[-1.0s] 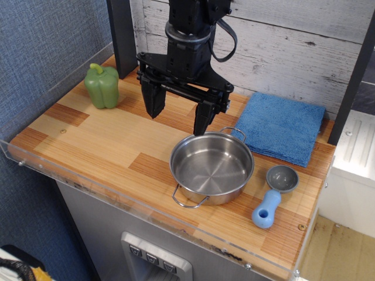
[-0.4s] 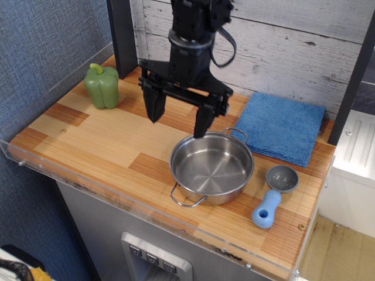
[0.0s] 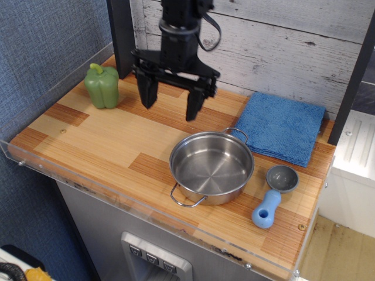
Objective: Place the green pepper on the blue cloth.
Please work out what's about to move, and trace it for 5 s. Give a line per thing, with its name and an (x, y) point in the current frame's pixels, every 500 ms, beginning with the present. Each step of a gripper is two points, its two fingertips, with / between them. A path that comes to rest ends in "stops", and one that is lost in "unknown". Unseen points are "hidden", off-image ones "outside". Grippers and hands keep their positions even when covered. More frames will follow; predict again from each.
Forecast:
green bell pepper: (102, 87) (102, 87) (102, 87) (102, 87) (102, 87) (98, 86) (99, 86) (115, 79) (195, 66) (259, 91) (266, 111)
black robot gripper: (148, 108)/(190, 121) (127, 74)/(164, 85) (99, 59)/(136, 68) (81, 63)/(118, 72) (70, 70)/(105, 78) (76, 84)/(110, 91) (78, 88)/(111, 94) (92, 80)/(129, 86) (172, 67)/(209, 73) (235, 89)/(273, 103) (243, 107)/(280, 124)

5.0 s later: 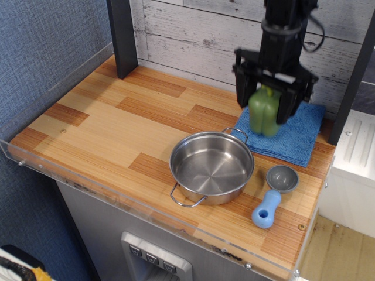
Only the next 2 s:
black robot gripper: (243, 107)/(280, 124) (244, 112)/(280, 128) (244, 104)/(282, 121) (200, 77)/(242, 91) (124, 60)/(171, 70)

